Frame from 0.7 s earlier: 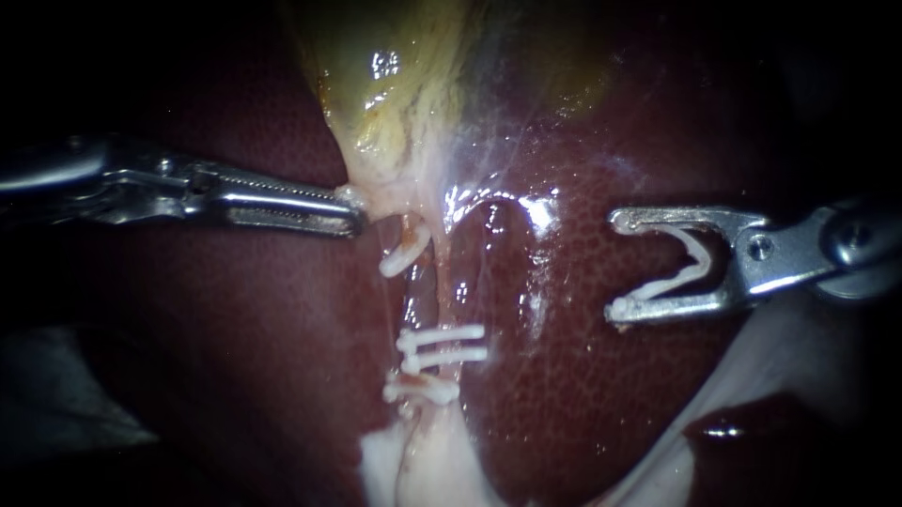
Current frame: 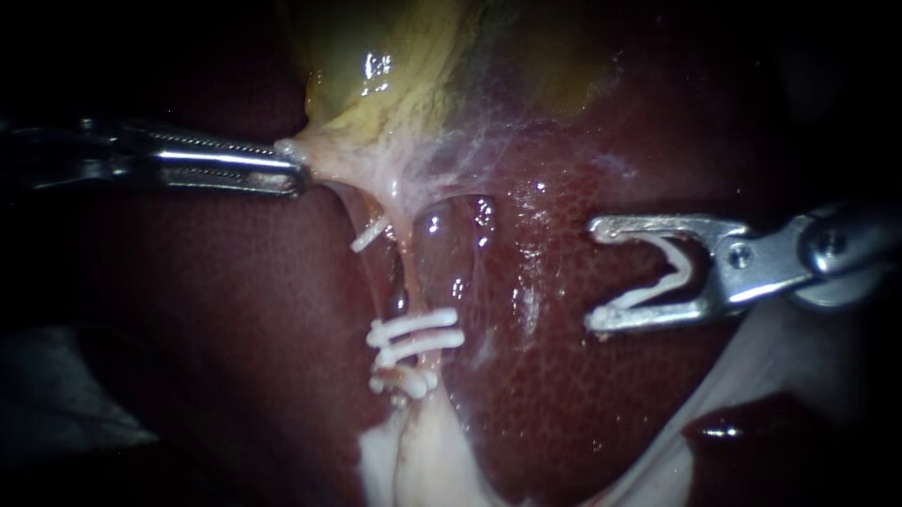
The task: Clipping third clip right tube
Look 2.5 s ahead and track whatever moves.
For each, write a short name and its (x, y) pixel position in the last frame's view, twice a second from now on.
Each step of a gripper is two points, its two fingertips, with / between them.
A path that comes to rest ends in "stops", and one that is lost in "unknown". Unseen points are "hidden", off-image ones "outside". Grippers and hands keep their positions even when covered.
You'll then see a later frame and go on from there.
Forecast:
white surgical clip: (645, 272) (552, 266) (458, 260) (415, 264) (385, 270) (381, 263)
right gripper: (591, 228)/(588, 323) (508, 228)/(496, 311) (425, 228)/(404, 299) (375, 236)/(362, 301) (333, 245)/(331, 306) (321, 237)/(327, 297)

